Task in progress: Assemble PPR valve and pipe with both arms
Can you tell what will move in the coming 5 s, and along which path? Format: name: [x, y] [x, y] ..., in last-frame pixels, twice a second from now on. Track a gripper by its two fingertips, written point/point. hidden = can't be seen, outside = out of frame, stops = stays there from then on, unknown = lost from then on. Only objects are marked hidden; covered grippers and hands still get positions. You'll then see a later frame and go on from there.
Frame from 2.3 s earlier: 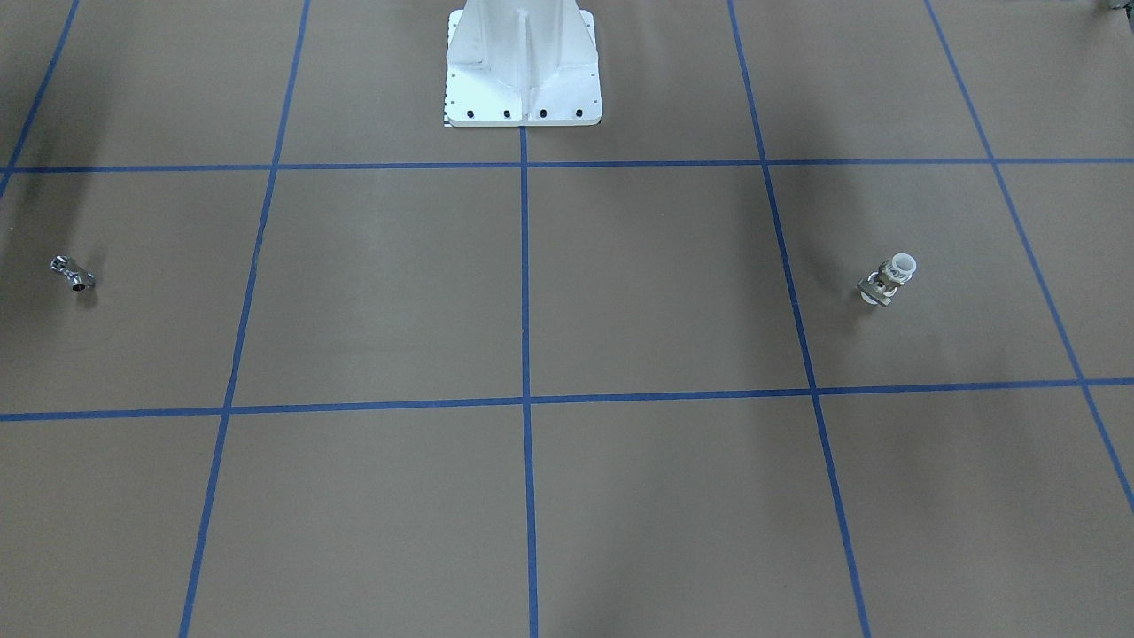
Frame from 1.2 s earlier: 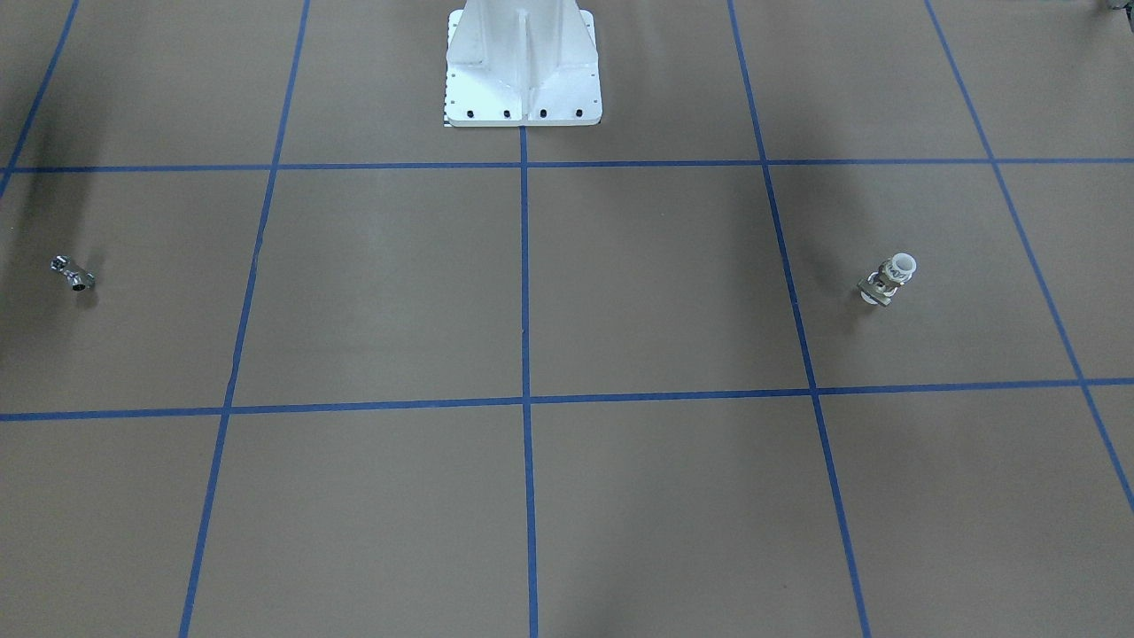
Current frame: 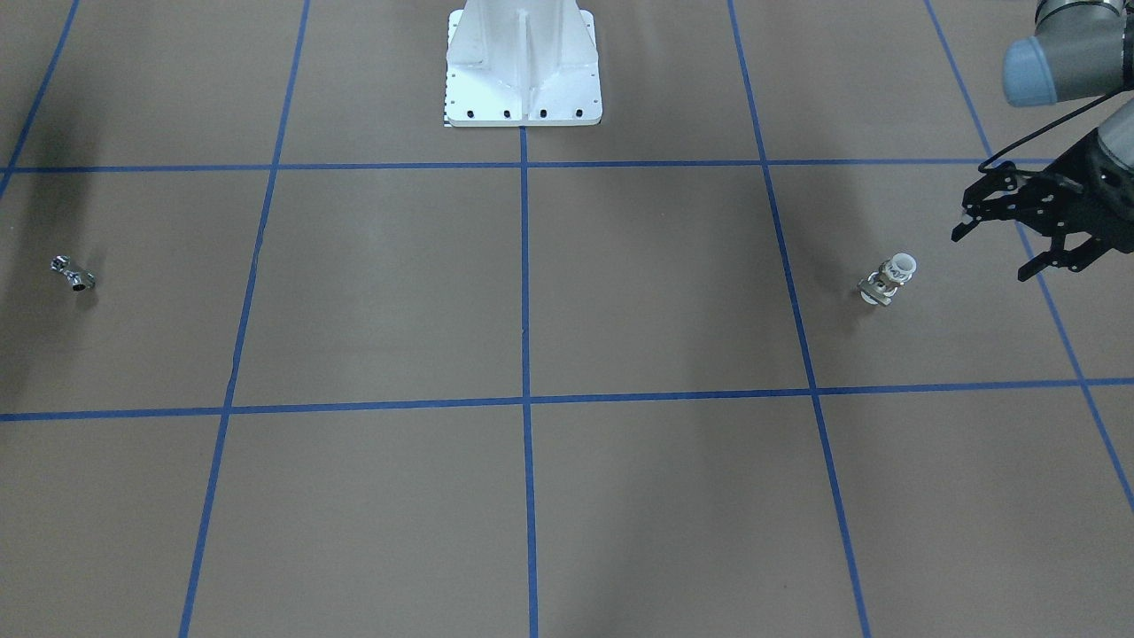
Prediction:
white PPR valve: [888, 280] [888, 280] [888, 280] [888, 280] [890, 281] [893, 283] [867, 280] [824, 274] [684, 262] [574, 271] [535, 278]
robot's left gripper: [1017, 277]/[955, 240] [959, 284]/[900, 250] [934, 285]/[879, 251] [922, 290]/[868, 258] [918, 296]/[871, 269] [911, 295]/[883, 280] [904, 287]/[875, 272] [846, 289]/[815, 277] [706, 273]/[674, 265] [582, 268]/[549, 265] [551, 289]/[518, 289]

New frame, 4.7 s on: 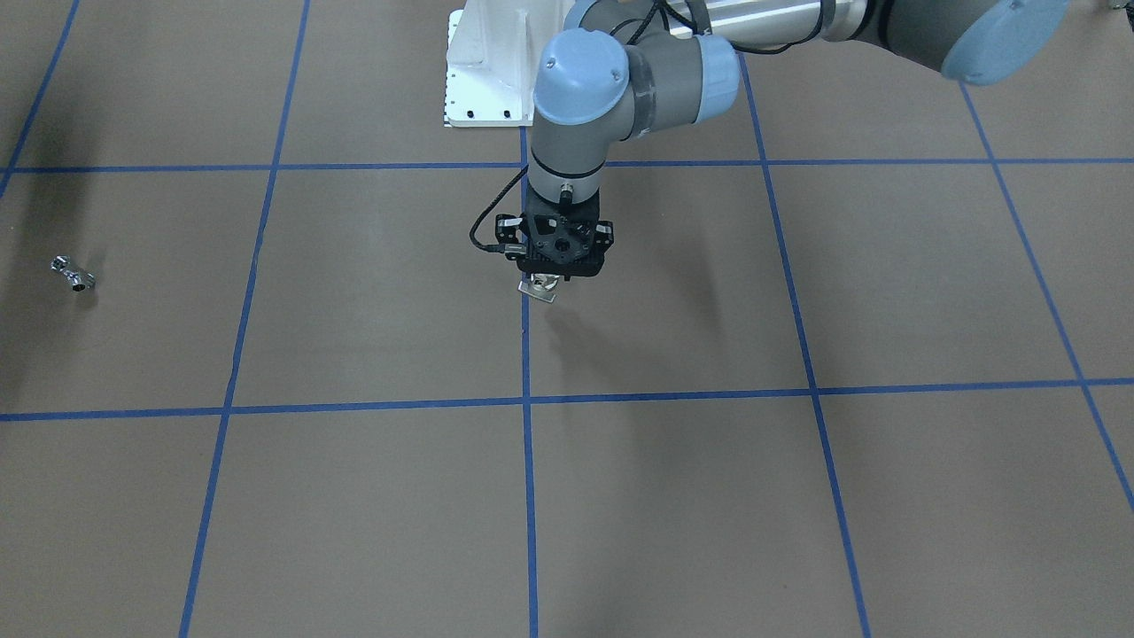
robot's left gripper: [563, 279]/[530, 277] [549, 289]/[516, 288] [547, 285]/[512, 285] [556, 282]/[497, 280] [587, 250]/[521, 240] [770, 225]/[698, 203] [1029, 250]/[947, 218] outside/[1101, 232] stops
robot's right gripper: outside outside outside outside outside outside outside [43, 240]/outside [73, 242]/[4, 262] [94, 263]/[28, 283] [97, 265]/[35, 284]

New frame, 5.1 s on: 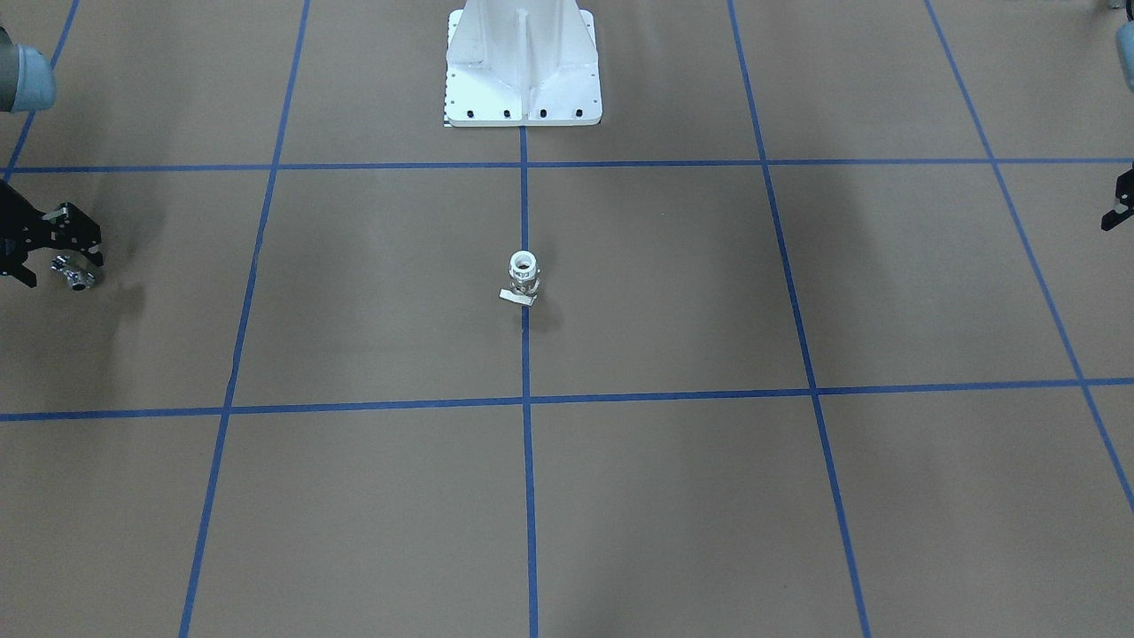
small metal pipe fitting: [73, 273] [73, 273] [122, 275] [176, 278] [240, 278] [349, 263] [458, 249] [498, 243] [509, 242] [517, 253] [518, 253]
robot's left gripper: outside/[1107, 228] outside/[1107, 227] outside/[1107, 227] outside/[1122, 228] outside stops
robot's right gripper: [97, 265]/[35, 283] [84, 271]/[57, 280] [89, 274]/[69, 281] [137, 299]/[116, 304] [263, 271]/[241, 273] [410, 241]/[389, 237] [492, 250]/[472, 243] [512, 250]/[494, 242] [518, 249]/[500, 241] [526, 258]/[508, 251] [527, 260]/[510, 253]

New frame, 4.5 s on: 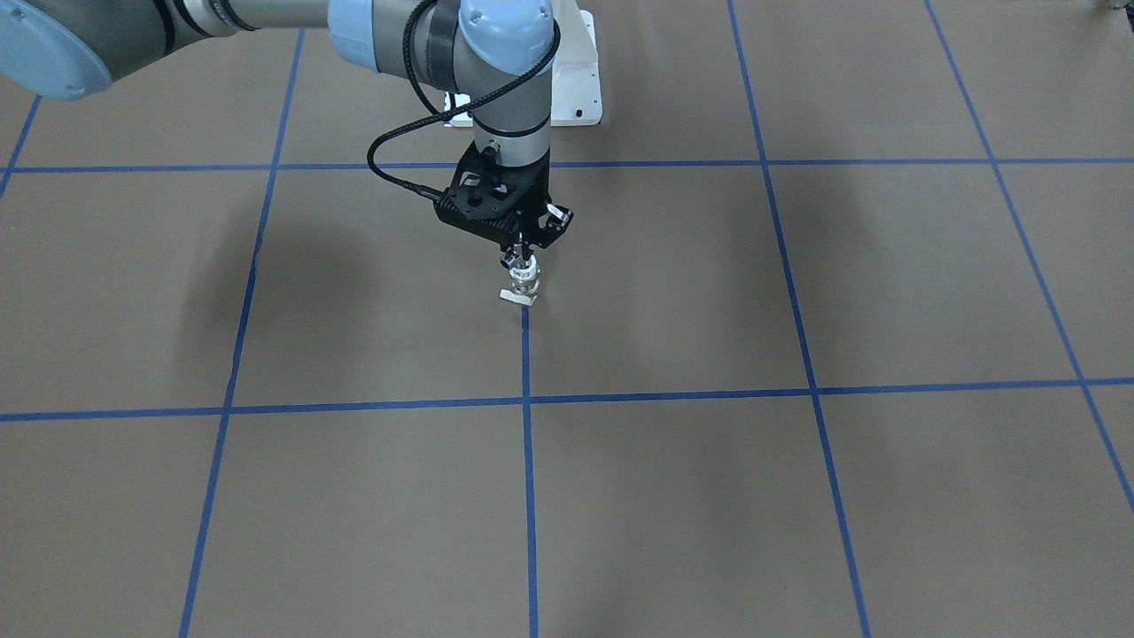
robot's right gripper: [526, 258]/[508, 251] [528, 260]/[510, 253] [529, 258]/[511, 251] [528, 258]/[510, 251] [529, 261]/[511, 254] [530, 261]/[512, 255] [532, 262]/[512, 255] [553, 266]/[493, 247] [555, 263]/[493, 244] [498, 284]/[429, 267] [269, 320]/[187, 314]

